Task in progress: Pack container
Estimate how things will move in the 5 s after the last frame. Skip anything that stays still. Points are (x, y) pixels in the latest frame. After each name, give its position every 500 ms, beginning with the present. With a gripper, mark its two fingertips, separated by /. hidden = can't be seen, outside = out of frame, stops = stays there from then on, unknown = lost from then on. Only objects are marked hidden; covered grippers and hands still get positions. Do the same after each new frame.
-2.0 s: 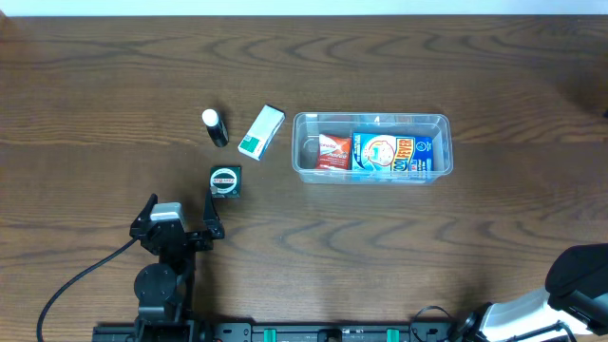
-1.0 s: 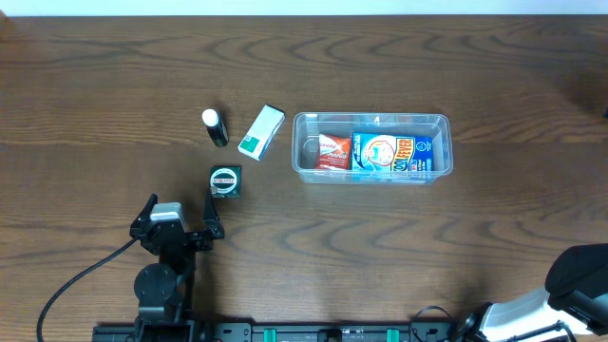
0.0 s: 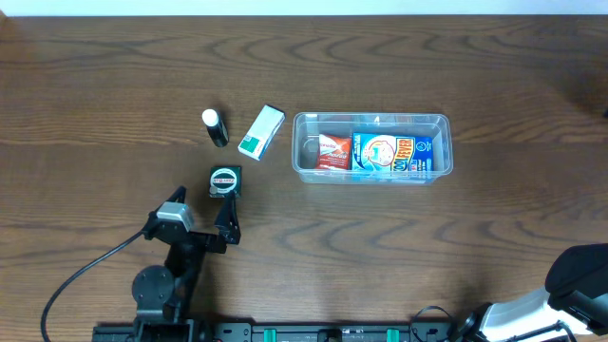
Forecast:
robot's left gripper: (184, 185)/(231, 191) (180, 133)/(229, 130) (190, 102)/(236, 98) (185, 104)/(228, 100) (195, 108)/(224, 105) (196, 115)/(224, 111) (197, 115)/(223, 111) (196, 115)/(222, 111) (193, 86)/(225, 90) (235, 97)/(270, 113) (239, 116)/(278, 134)

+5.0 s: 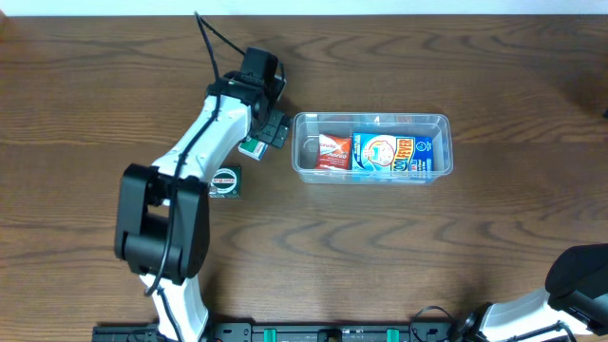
robot's left gripper: (239, 116)/(278, 134) (248, 120)/(282, 137) (254, 127)/(279, 140) (255, 128)/(273, 137) (256, 128)/(271, 136) (251, 99)/(268, 108) (303, 64)/(318, 77) (397, 115)/(405, 131) (410, 131)/(414, 147) (415, 135)/(418, 151) (414, 137)/(417, 157)

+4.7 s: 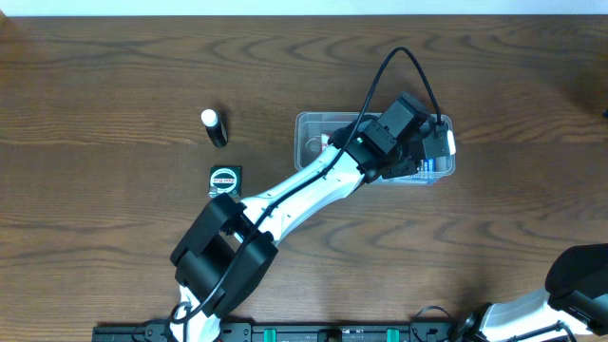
robot's left gripper: (414, 137)/(416, 153) (415, 139)/(417, 158) (414, 131)/(416, 169) (408, 126)/(413, 164) (365, 104)/(380, 135) (231, 118)/(276, 126) (198, 157)/(244, 148) (206, 179)/(249, 172) (206, 183)/(248, 178) (213, 182)/(240, 179) (215, 182)/(241, 179)

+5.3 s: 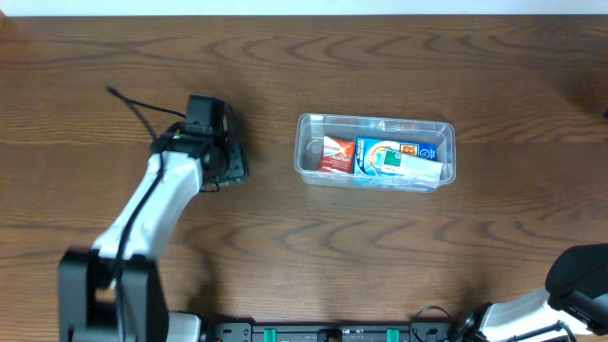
small dark green box with round logo: (225, 172) hidden hidden hidden hidden hidden hidden (367, 153) stops
robot's left gripper: (215, 168)/(241, 163) (247, 116)/(276, 113) (317, 107)/(346, 106) (343, 125)/(371, 127) (348, 143)/(375, 146) (349, 145)/(377, 148) (347, 144)/(380, 148) (347, 142)/(378, 147) (255, 105)/(302, 105) (192, 96)/(241, 91) (191, 105)/(236, 101)

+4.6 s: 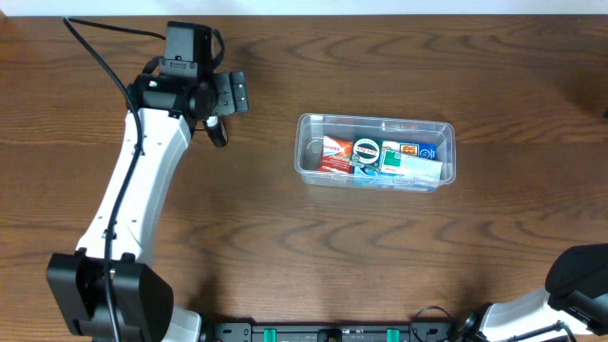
dark bottle with white cap: (215, 128) (215, 128) (215, 128) (215, 128) (215, 128) (214, 128) (224, 123) (263, 122) (298, 135) (310, 141) (310, 145)
robot's left gripper: (188, 96)/(236, 92) (190, 107)/(236, 102) (191, 113)/(232, 106) (191, 118)/(226, 112) (201, 119)/(218, 116) (203, 119)/(216, 116) (206, 105)/(220, 103) (252, 101)/(268, 101) (288, 110)/(304, 112) (303, 119)/(318, 121) (309, 123)/(323, 125)

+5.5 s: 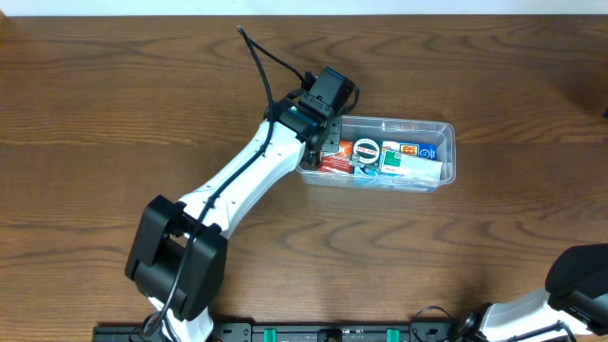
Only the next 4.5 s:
robot's left gripper: (310, 129)/(323, 131) (310, 132)/(323, 134) (305, 133)/(327, 136) (300, 119)/(324, 122) (183, 115)/(233, 106) (148, 116)/(206, 99) (136, 211)/(188, 193) (150, 207)/(198, 190) (183, 195)/(230, 192) (193, 202)/(237, 198)

